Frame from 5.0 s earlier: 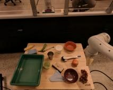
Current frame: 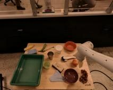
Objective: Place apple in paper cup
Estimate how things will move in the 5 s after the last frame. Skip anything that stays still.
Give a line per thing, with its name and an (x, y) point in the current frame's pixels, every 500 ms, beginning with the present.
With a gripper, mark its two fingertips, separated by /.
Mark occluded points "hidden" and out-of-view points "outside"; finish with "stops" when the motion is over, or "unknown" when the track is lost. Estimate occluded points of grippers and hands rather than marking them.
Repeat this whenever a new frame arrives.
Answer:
red-orange apple: (75, 63) (75, 63) (75, 63) (75, 63) (75, 63) (75, 63) (75, 63) (76, 62) (77, 62) (78, 62) (79, 61)
robot's right gripper: (79, 66)/(72, 56) (80, 66)/(73, 56) (80, 66)/(74, 56) (81, 66)/(74, 56) (81, 66)/(74, 57) (81, 66)/(74, 57) (80, 67)/(74, 57) (78, 66)/(72, 58) (76, 64)/(74, 61) (77, 62)/(76, 61) (77, 60)/(77, 59)

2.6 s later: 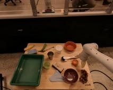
red-orange apple: (75, 63) (75, 63) (76, 62) (77, 62) (78, 61) (78, 61) (77, 59) (75, 57) (74, 56) (73, 54) (71, 52)
robot's right gripper: (81, 66)/(74, 57) (80, 67)/(73, 57) (78, 66)/(73, 59) (76, 63)/(75, 61) (77, 62)/(77, 61) (77, 60)/(77, 59) (77, 57)/(77, 57) (77, 54)/(77, 54) (77, 52)/(76, 52) (75, 51)/(75, 50) (73, 49)/(73, 48)

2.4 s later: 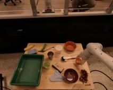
red-orange apple: (79, 61) (77, 59) (76, 58) (74, 56) (73, 54) (72, 53) (70, 51) (69, 49) (67, 47) (66, 46) (64, 44)
robot's right gripper: (77, 60)/(77, 59) (77, 58)/(77, 57) (77, 55)/(77, 54) (77, 53)/(76, 52) (76, 51)/(75, 51) (74, 49)/(74, 49) (72, 47)/(71, 47) (69, 45)/(69, 45) (67, 44)/(67, 43) (65, 43)/(64, 43) (63, 43)/(62, 42)

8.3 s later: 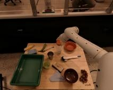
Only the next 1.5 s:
red-orange apple: (59, 42) (59, 44) (59, 46) (59, 48)

